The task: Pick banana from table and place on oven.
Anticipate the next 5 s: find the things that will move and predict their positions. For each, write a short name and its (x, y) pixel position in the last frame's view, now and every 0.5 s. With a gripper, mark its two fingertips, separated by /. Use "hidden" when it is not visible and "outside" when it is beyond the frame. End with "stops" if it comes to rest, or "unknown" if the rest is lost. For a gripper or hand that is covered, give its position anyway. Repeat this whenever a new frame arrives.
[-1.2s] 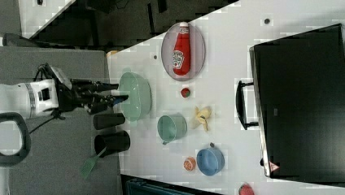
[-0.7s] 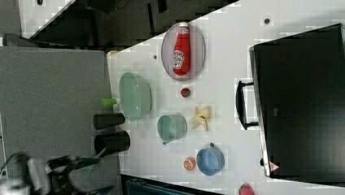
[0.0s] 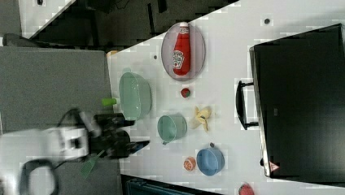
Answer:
peeled plush banana: (202, 117) (202, 117) (202, 117) (201, 117) (199, 115) (197, 113) (173, 109) (175, 106) (197, 105) (218, 104) (251, 114)
black robot gripper: (135, 122)/(150, 142) (156, 116)/(170, 133) (177, 110)/(190, 125) (189, 107)/(201, 120) (191, 109)/(200, 119) (192, 112)/(200, 119) (170, 108)/(179, 114) (173, 106)/(183, 112) (193, 104)/(204, 112) (213, 103)/(226, 112) (245, 114)/(258, 123)

